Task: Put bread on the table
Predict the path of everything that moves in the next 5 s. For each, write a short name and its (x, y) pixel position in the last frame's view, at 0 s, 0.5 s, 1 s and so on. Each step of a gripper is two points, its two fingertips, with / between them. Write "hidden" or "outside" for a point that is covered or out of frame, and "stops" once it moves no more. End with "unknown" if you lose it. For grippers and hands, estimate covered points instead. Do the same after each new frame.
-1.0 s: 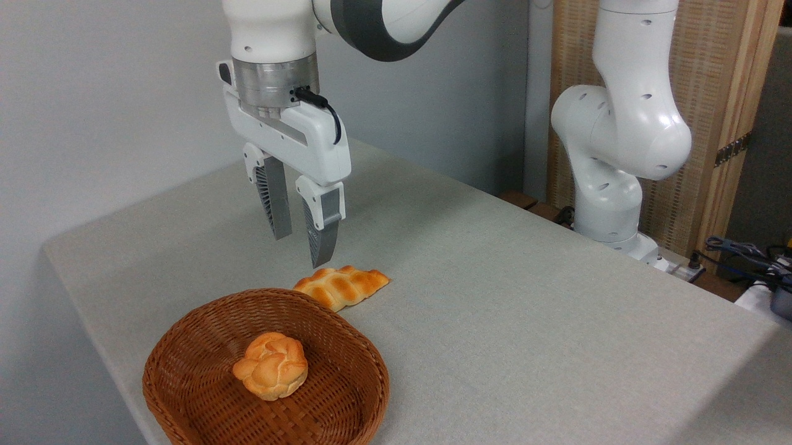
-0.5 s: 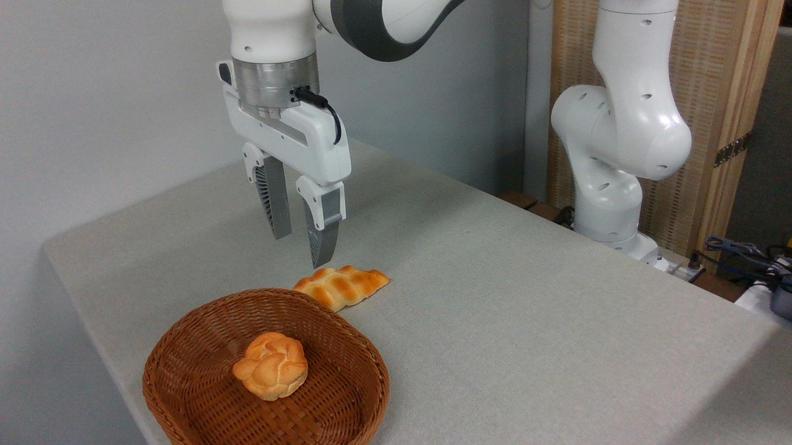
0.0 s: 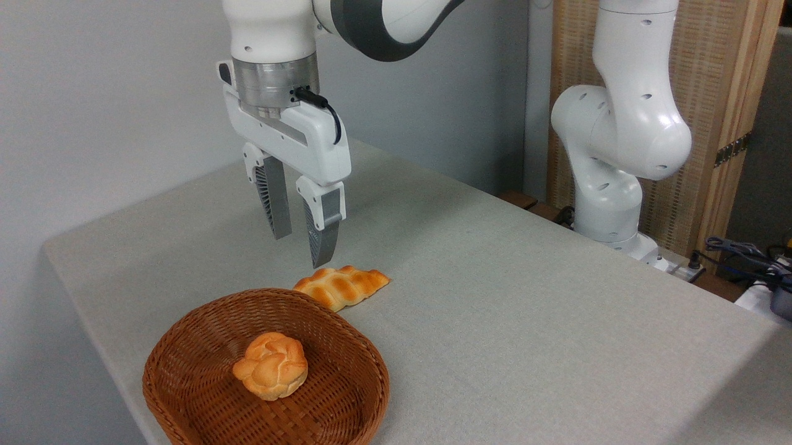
round knotted bread roll: (271, 366) (271, 366) (271, 366) (271, 366) (276, 347) (282, 323) (288, 299) (345, 289) (375, 293) (381, 305) (392, 310)
robot gripper: (281, 236)/(319, 266) (263, 285)/(304, 316) (259, 319)/(299, 352) (259, 350)/(297, 383) (265, 337)/(299, 367) (273, 313)/(303, 339) (281, 289)/(306, 310) (336, 279)/(362, 300) (364, 285)/(392, 307) (363, 295)/(395, 319) (335, 277)/(373, 307)

